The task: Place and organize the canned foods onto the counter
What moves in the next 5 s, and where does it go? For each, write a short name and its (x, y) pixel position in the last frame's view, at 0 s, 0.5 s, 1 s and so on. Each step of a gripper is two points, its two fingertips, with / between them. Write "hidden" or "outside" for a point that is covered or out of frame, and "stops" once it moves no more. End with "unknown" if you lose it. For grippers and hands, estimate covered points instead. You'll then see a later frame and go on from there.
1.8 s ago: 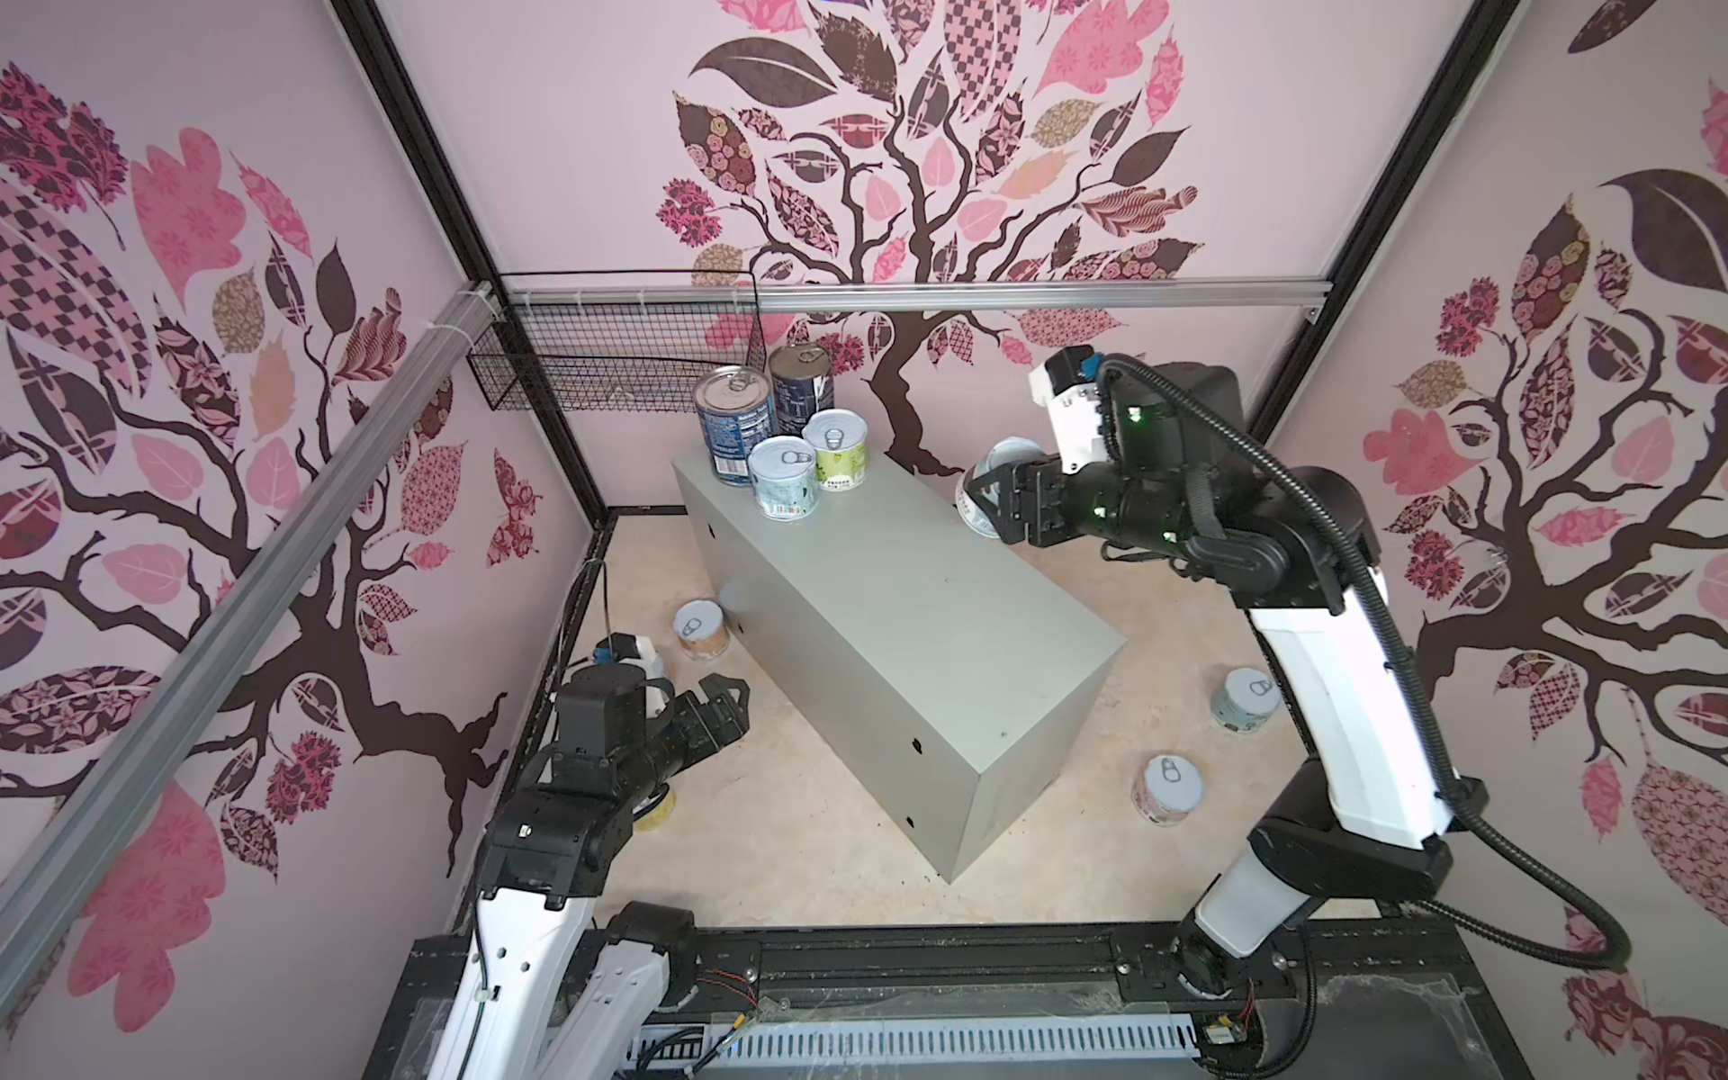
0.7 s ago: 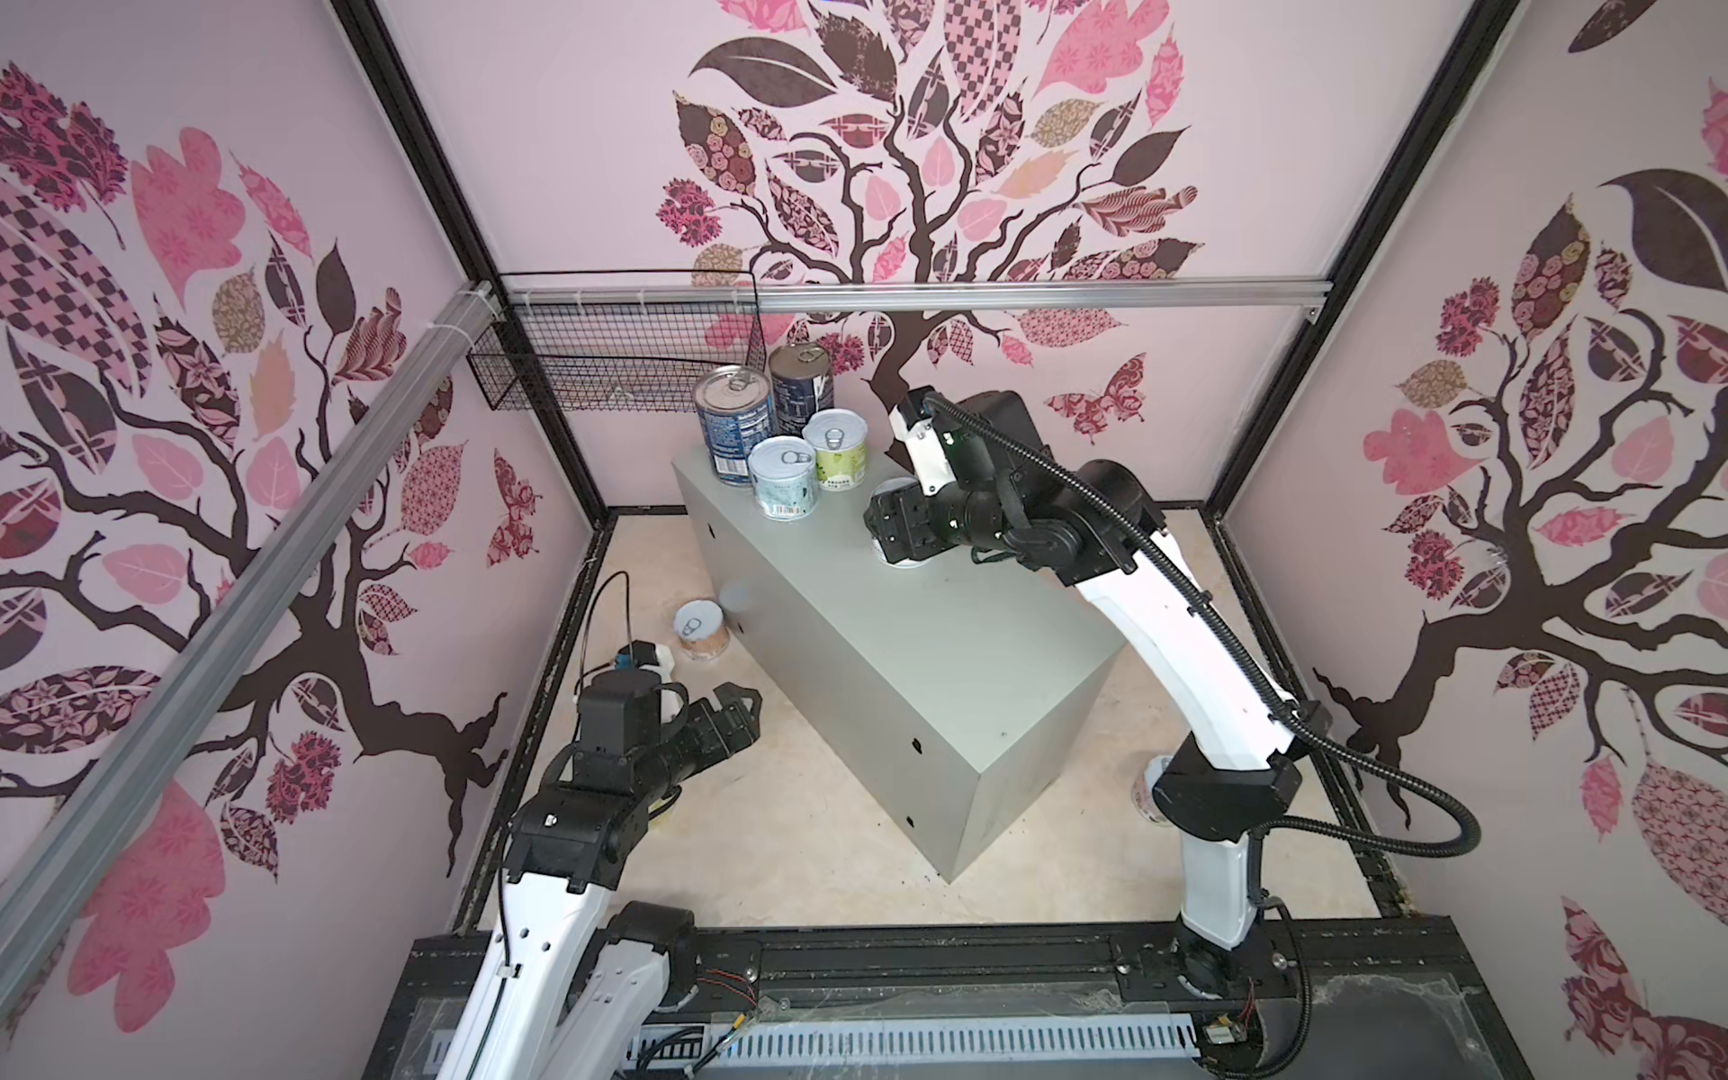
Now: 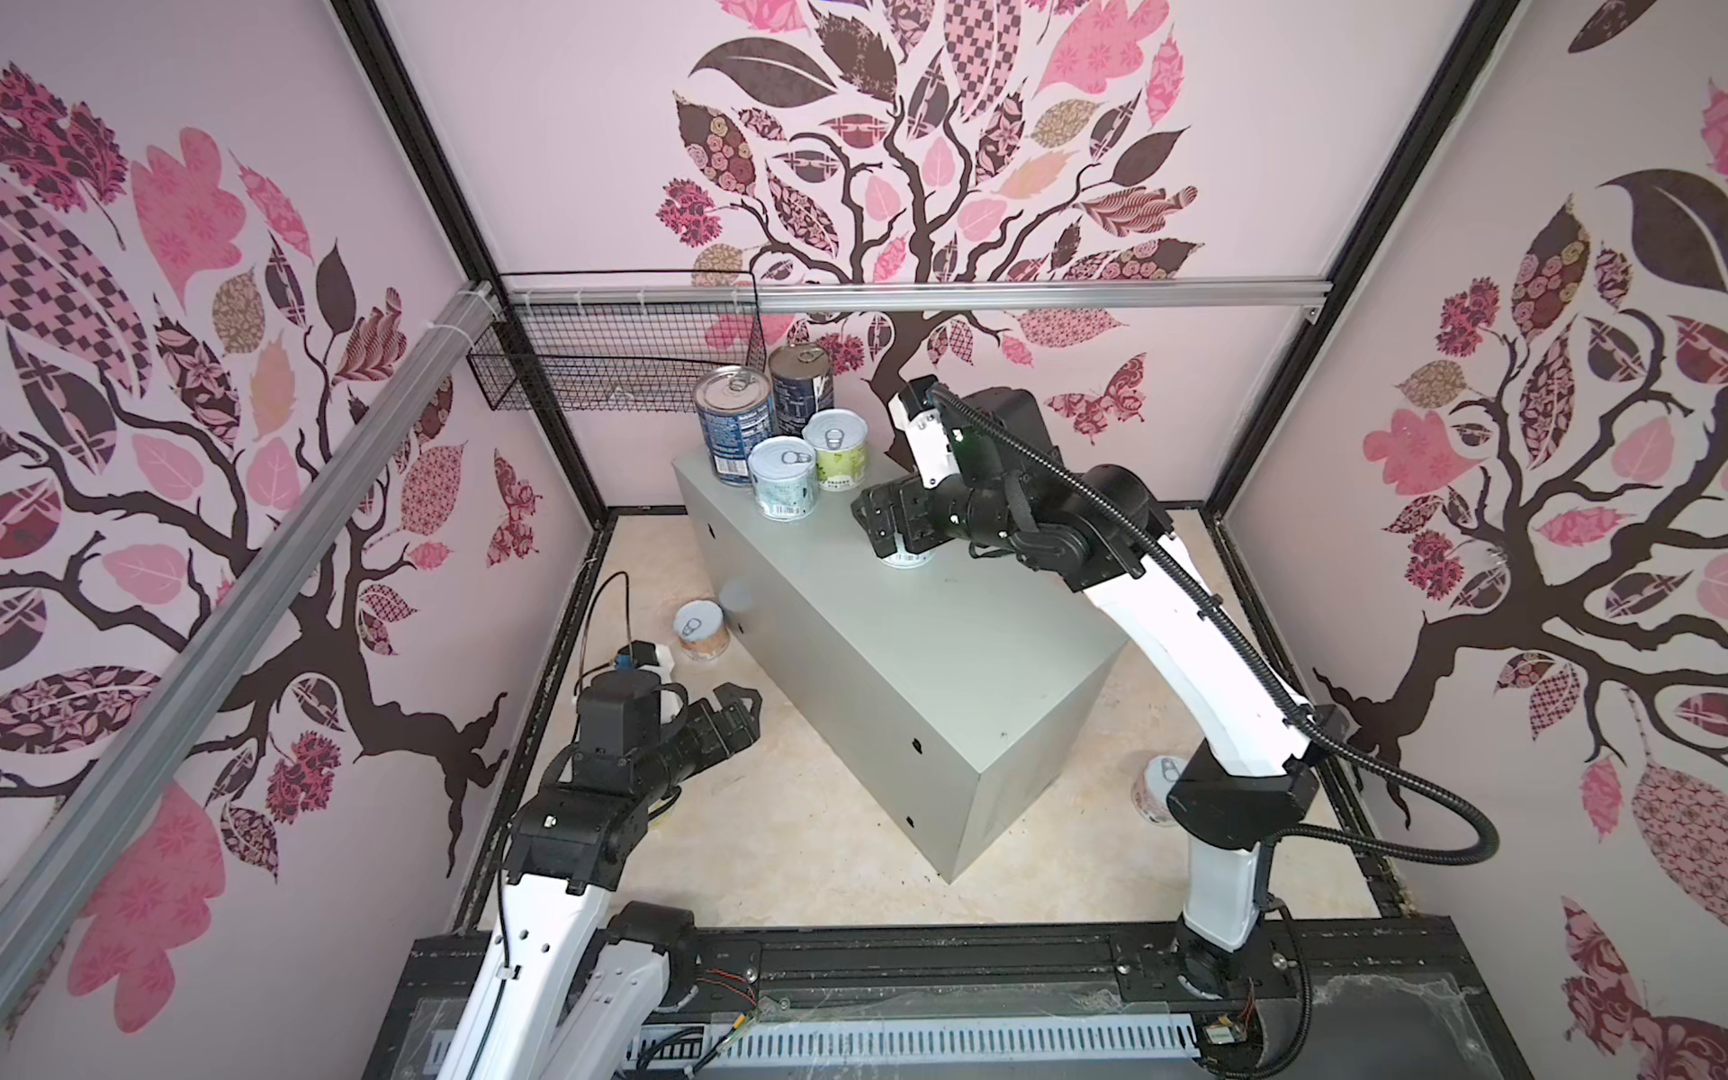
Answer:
light blue can: (904, 521) (904, 521) (904, 521) (904, 521) (904, 518) (889, 503) (879, 492) stops
robot's left gripper: (700, 728)/(759, 698) (694, 735)/(754, 704) (691, 731)/(752, 700) (692, 730)/(753, 698) (694, 723)/(755, 693) (698, 722)/(758, 693) (699, 722)/(759, 693) (700, 723)/(760, 694) (697, 723)/(758, 693) (676, 718)/(741, 687) (664, 712)/(732, 678)
robot's right gripper: (854, 508)/(928, 480) (916, 520)/(977, 495) (946, 581)/(991, 563) (924, 570)/(966, 555) (895, 549)/(938, 537) (877, 532)/(921, 520) (868, 517)/(913, 507) (868, 511)/(916, 500) (866, 512)/(923, 499) (929, 522)/(997, 505) (1053, 552)/(1129, 549)

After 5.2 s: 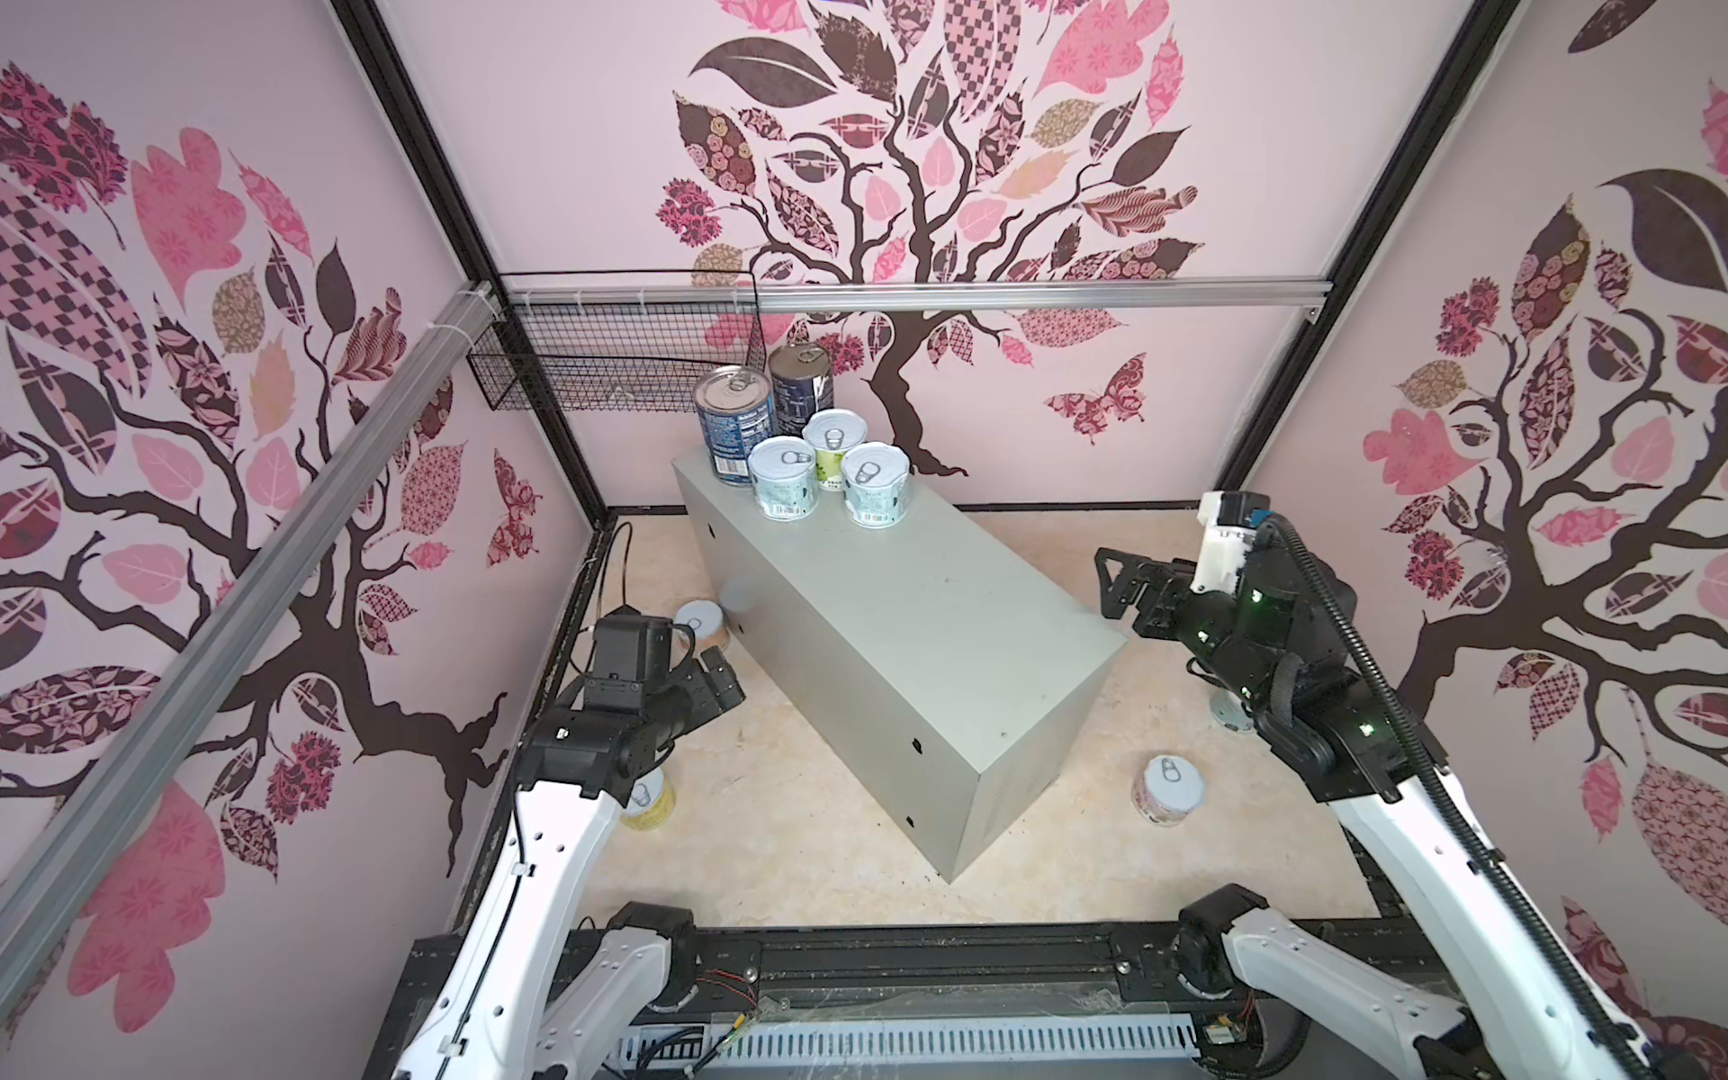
robot's left gripper: (663, 709)/(730, 673) (646, 686)/(698, 635) (642, 648)/(689, 599) (645, 627)/(688, 585) (646, 621)/(689, 582) (653, 632)/(694, 594) (664, 636)/(702, 598) (677, 655)/(716, 618) (674, 659)/(716, 619) (663, 629)/(704, 587) (667, 644)/(706, 606)
robot's right gripper: (1099, 552)/(1171, 564) (1138, 622)/(1188, 662) (1120, 635)/(1163, 673) (1114, 629)/(1153, 665) stops

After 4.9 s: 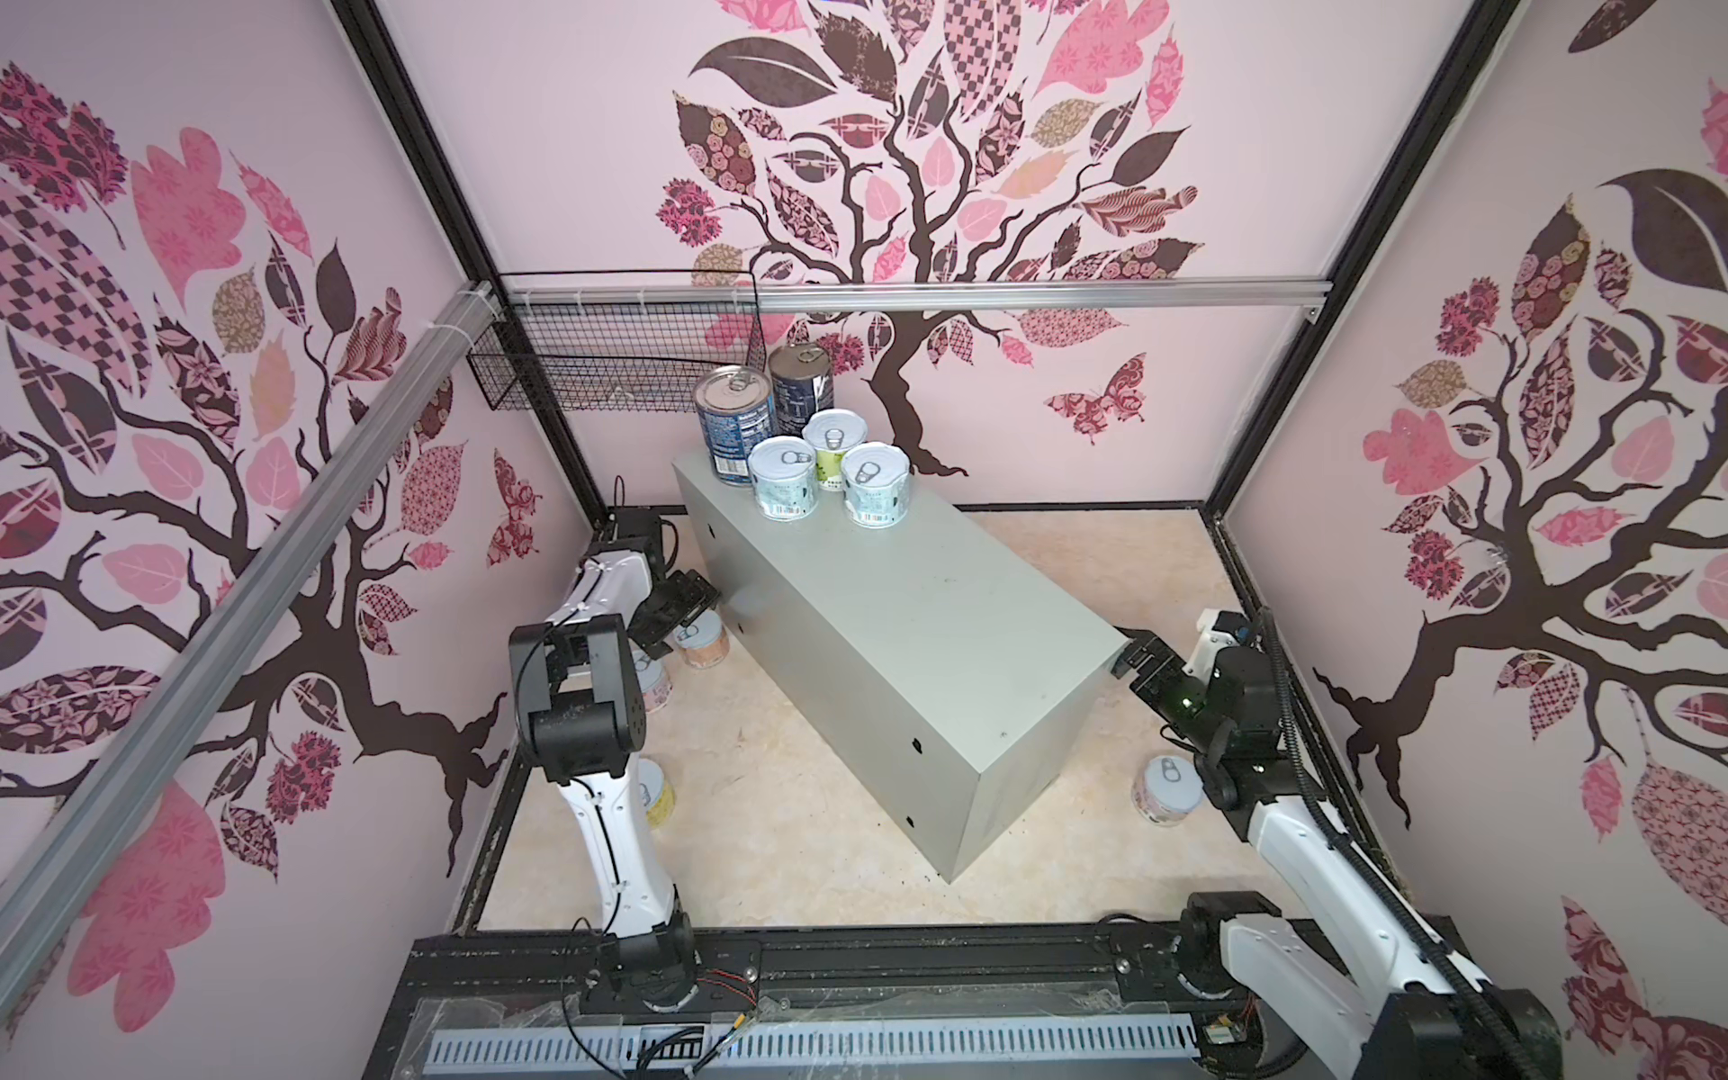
orange can: (699, 637) (699, 640) (699, 642) (699, 645) (694, 637) (688, 626) (692, 621) (713, 637) (756, 613) (775, 602) (802, 573)
robot's left gripper: (667, 645)/(707, 605) (676, 650)/(715, 616) (677, 660)/(718, 630) (677, 659)/(715, 633) (670, 659)/(709, 631) (669, 647)/(709, 615) (669, 639)/(711, 606) (687, 652)/(737, 627) (725, 616)/(784, 610) (739, 594)/(803, 603) (768, 562)/(831, 573)

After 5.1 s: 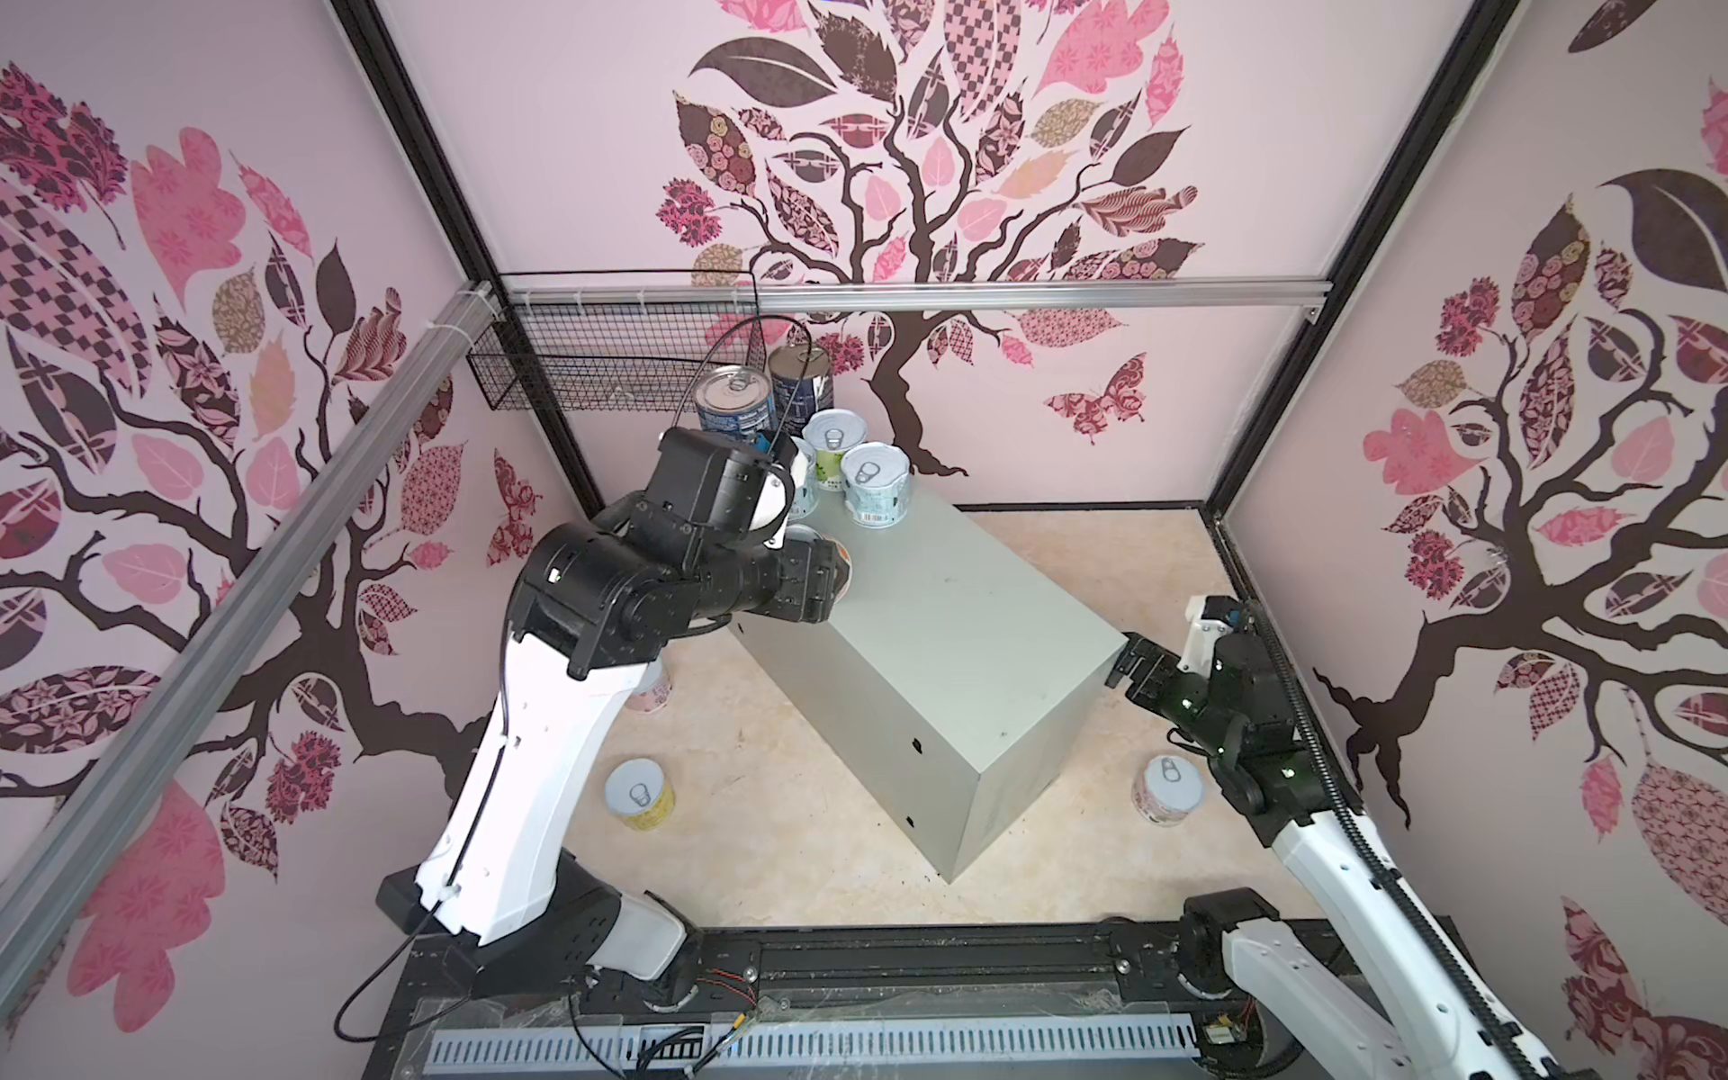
orange can: (807, 567) (829, 561) (837, 559) (837, 557) (837, 553) (839, 551) (842, 548) (839, 539) (823, 523) stops
robot's left gripper: (776, 559)/(839, 571) (797, 547)/(858, 561) (804, 532)/(871, 550) (795, 513)/(877, 535) (783, 519)/(865, 546) (810, 567)/(866, 584) (806, 561)/(866, 574) (807, 559)/(865, 569) (788, 545)/(843, 549) stops

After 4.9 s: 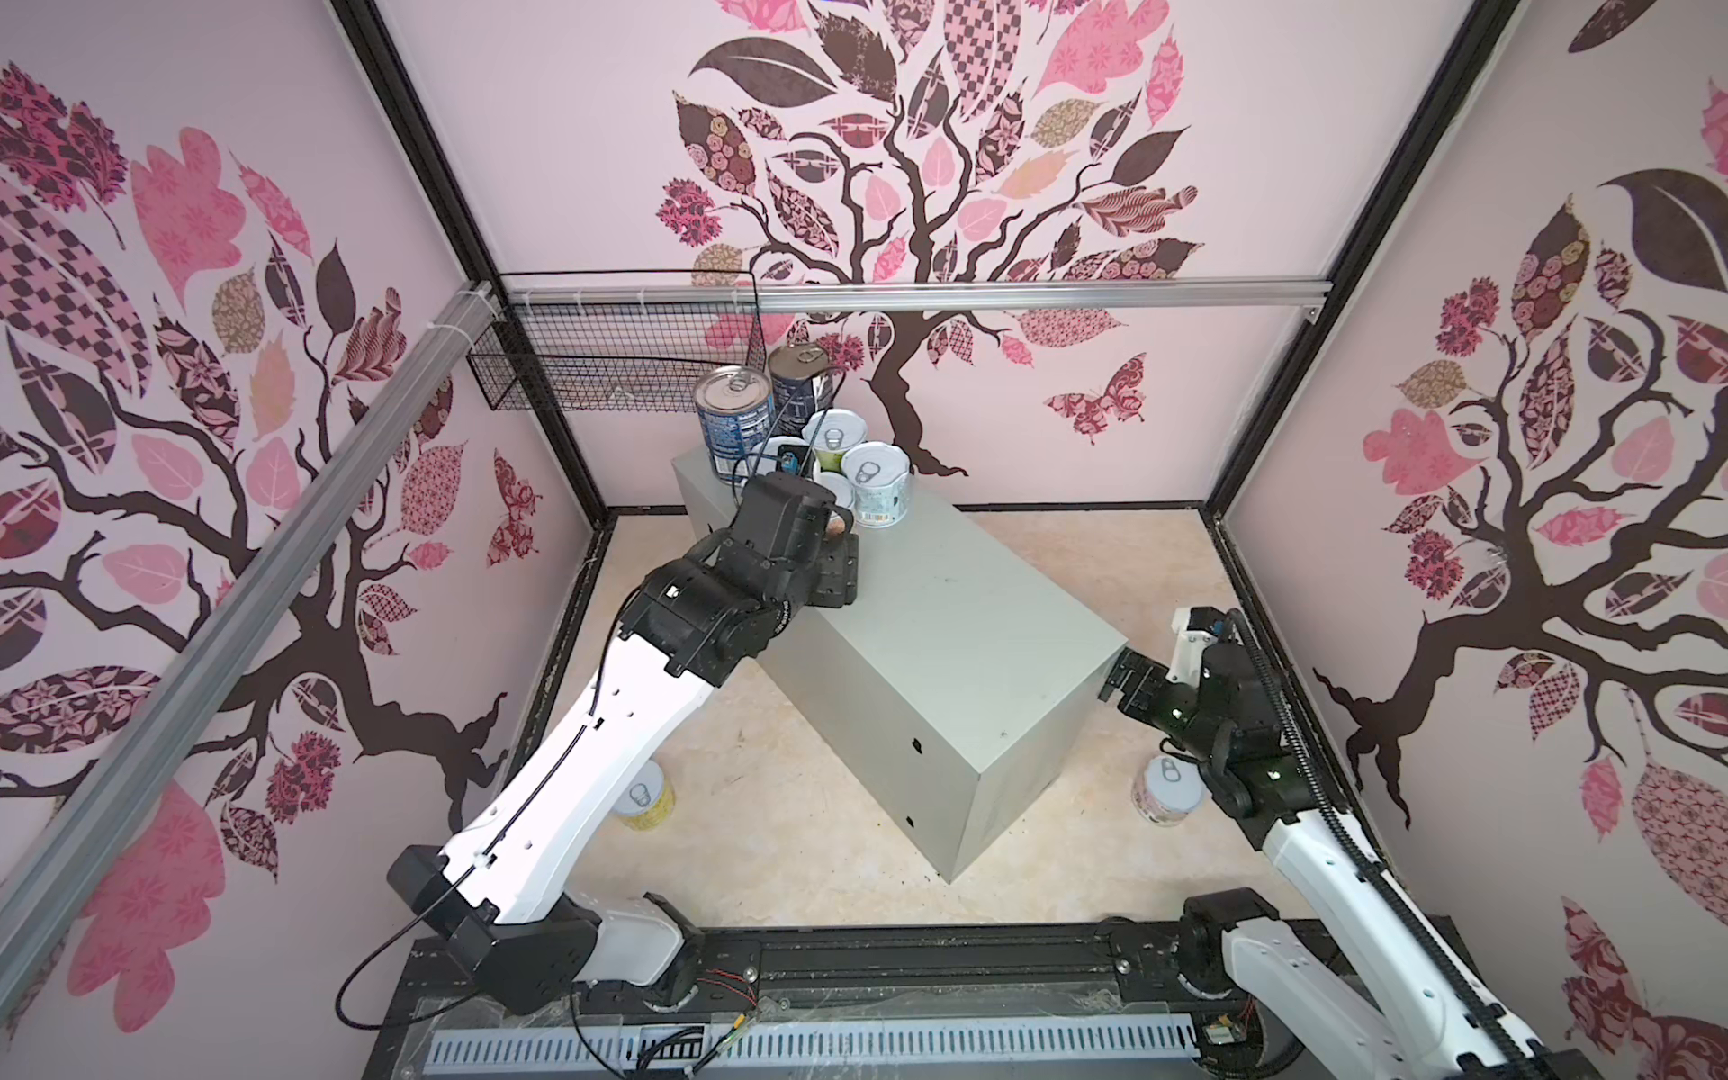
robot's left gripper: (785, 543)/(847, 548) (756, 539)/(840, 546) (676, 597)/(760, 586) (663, 690)/(737, 663) (688, 727)/(754, 696) (700, 725)/(765, 696) (715, 722)/(779, 697) (724, 724)/(789, 702) stops
robot's right gripper: (1086, 651)/(1138, 675) (1089, 652)/(1142, 677) (1113, 642)/(1174, 672) (1148, 660)/(1216, 698) (1180, 683)/(1249, 730) (1204, 688)/(1267, 740) (1221, 689)/(1279, 742) (1227, 674)/(1284, 723) (1218, 670)/(1273, 718) (1213, 676)/(1264, 717) (1212, 677)/(1255, 711)

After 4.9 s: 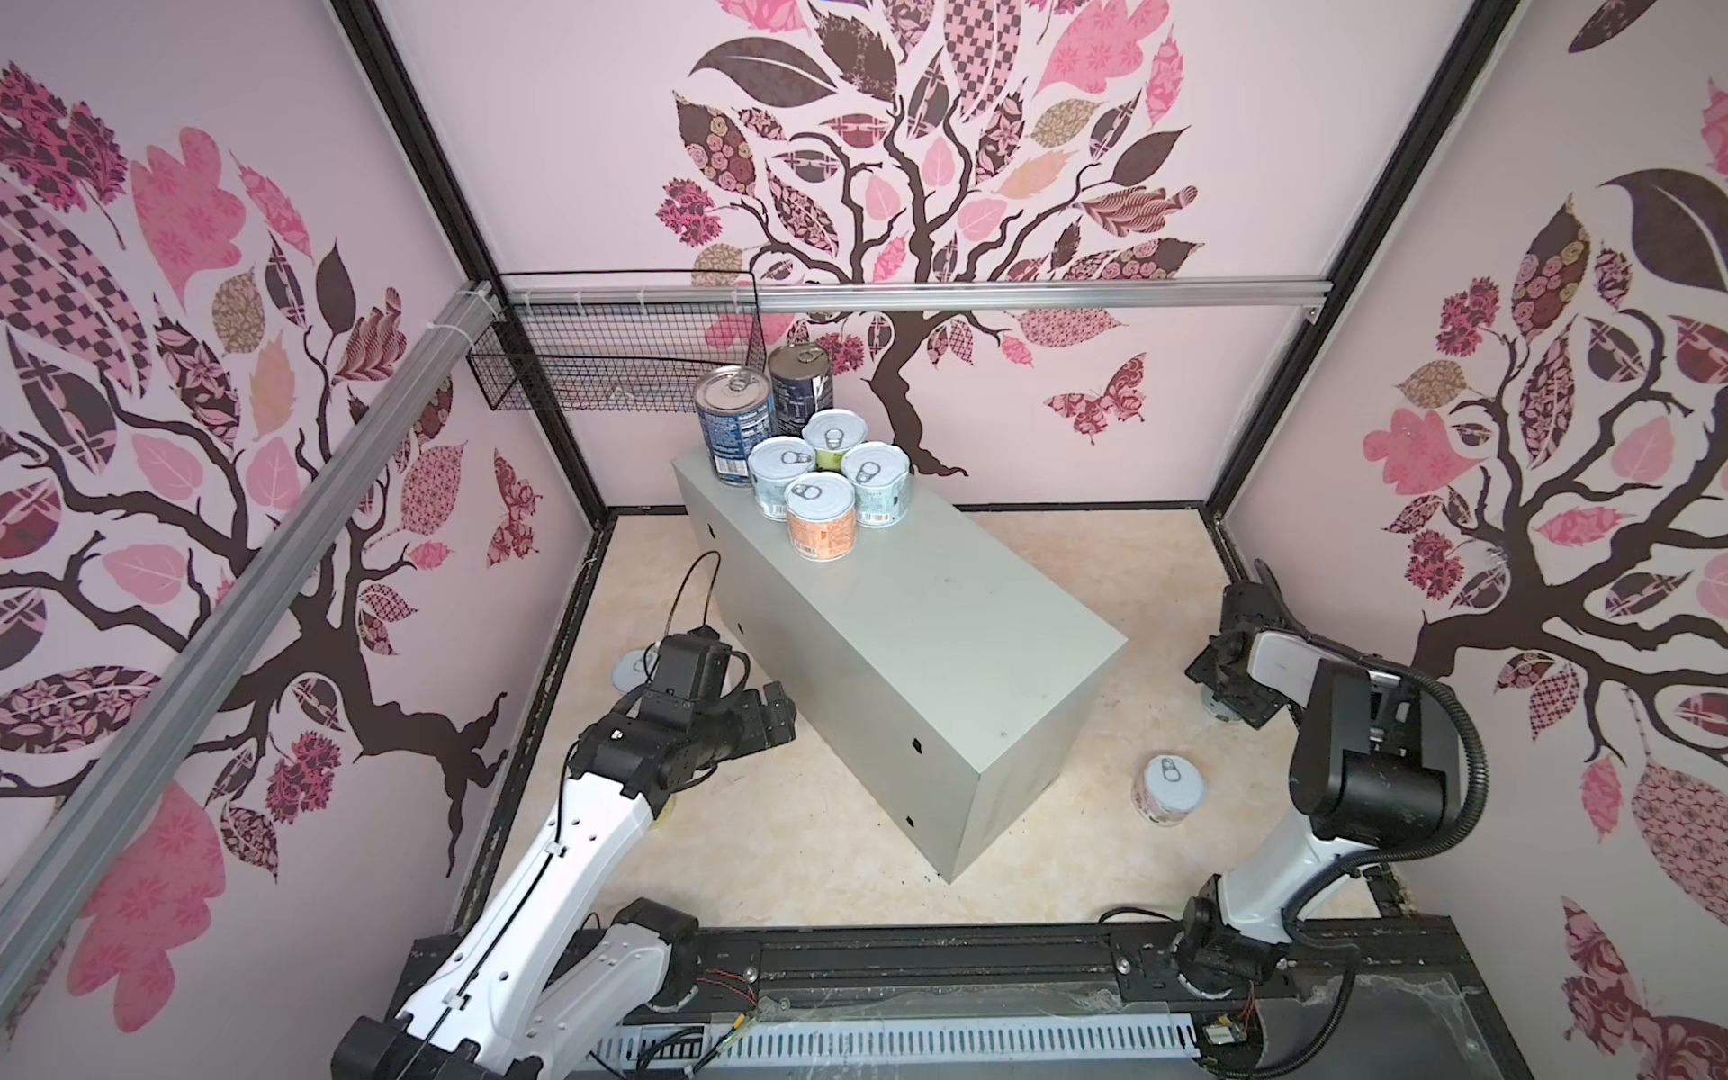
pale teal can: (1231, 694) (1204, 683) (1169, 661) (1163, 617) (1169, 572) (1182, 528) (1117, 518) (1002, 508) (963, 523) (940, 524) (929, 521)
robot's left gripper: (727, 730)/(794, 711) (732, 723)/(796, 706) (734, 721)/(797, 705) (734, 717)/(797, 703) (715, 720)/(781, 704) (692, 715)/(763, 699) (685, 715)/(757, 701) (686, 705)/(758, 692) stops
robot's right gripper: (1214, 678)/(1256, 712) (1185, 668)/(1228, 701) (1148, 647)/(1191, 675) (1136, 608)/(1178, 635) (1150, 551)/(1193, 577) (1159, 512)/(1202, 532) (1130, 501)/(1176, 509) (968, 512)/(1026, 497) (927, 539)/(986, 517) (909, 542)/(965, 519) (888, 533)/(954, 504)

